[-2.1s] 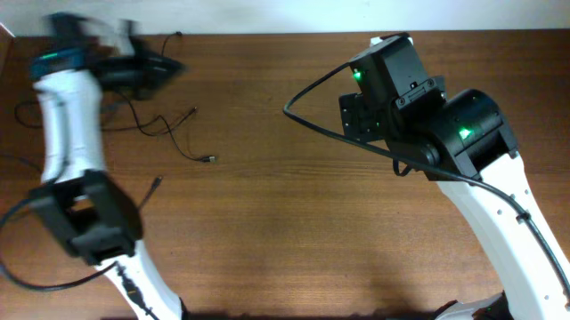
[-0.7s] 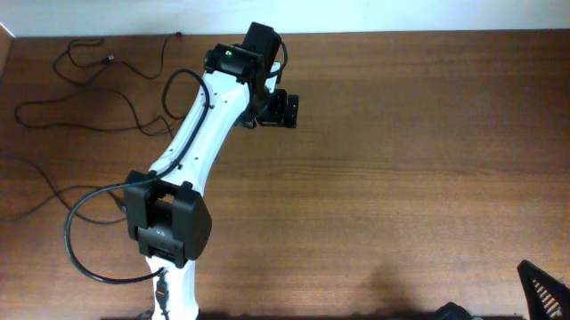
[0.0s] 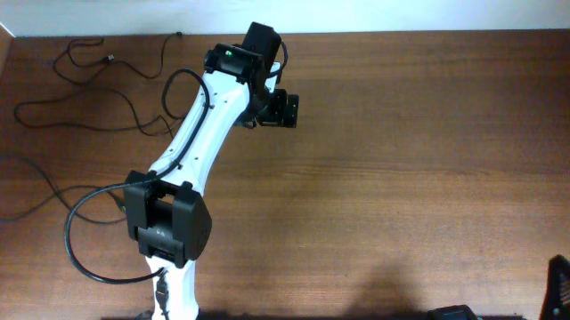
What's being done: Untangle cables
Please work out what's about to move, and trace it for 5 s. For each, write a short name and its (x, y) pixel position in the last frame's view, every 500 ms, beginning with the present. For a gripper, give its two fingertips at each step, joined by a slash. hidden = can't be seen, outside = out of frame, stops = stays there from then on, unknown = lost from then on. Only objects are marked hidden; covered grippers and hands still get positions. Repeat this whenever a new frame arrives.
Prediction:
robot's right gripper: (556, 255)/outside outside (511, 238)/outside (411, 209)/(465, 195) (395, 203)/(443, 186) (391, 198)/(436, 184) (391, 200)/(435, 189) stops

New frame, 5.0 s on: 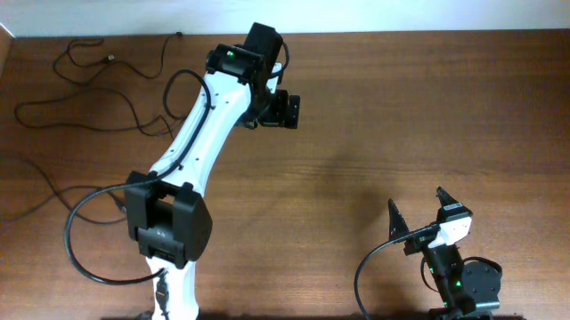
robot's left gripper: (251, 122)/(294, 124) (210, 142)/(260, 146) (169, 214)/(222, 218) (157, 220)/(208, 220) (180, 195)/(227, 207) (180, 185)/(228, 199) (172, 193)/(218, 198) stops
robot's right gripper: (392, 200)/(437, 189) (392, 200)/(437, 189) (392, 200)/(437, 189) (392, 200)/(437, 189) (392, 200)/(437, 189) (392, 200)/(437, 189) (392, 200)/(437, 189) (392, 200)/(437, 189) (392, 200)/(437, 189) (410, 194)/(456, 190) (415, 193)/(462, 191)

